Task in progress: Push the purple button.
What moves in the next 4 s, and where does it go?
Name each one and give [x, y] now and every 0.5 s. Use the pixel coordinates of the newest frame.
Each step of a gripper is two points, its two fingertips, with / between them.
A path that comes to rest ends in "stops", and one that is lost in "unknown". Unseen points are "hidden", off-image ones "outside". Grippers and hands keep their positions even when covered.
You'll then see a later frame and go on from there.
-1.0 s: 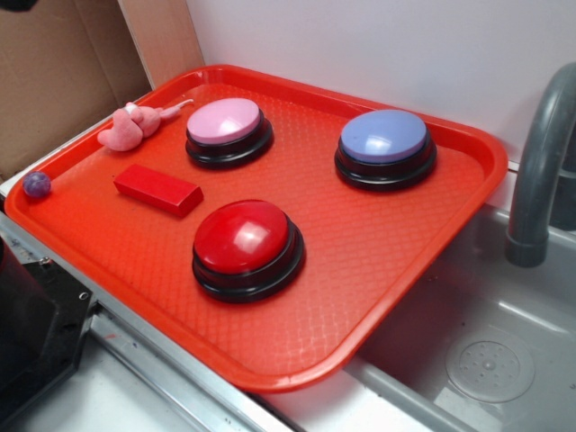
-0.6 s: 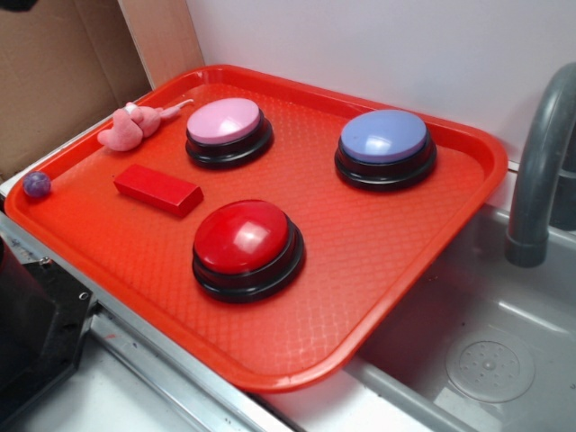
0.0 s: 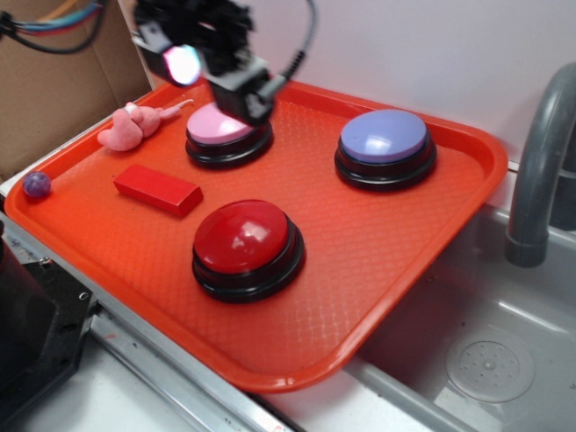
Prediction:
robot's right gripper: [197, 89]/[254, 117] [285, 108]/[345, 125] [311, 102]/[371, 119] [311, 102]/[371, 119] [366, 114]/[426, 141] [347, 128]/[404, 151] [344, 129]/[401, 151] [294, 56]/[348, 75] [264, 67]/[315, 78]

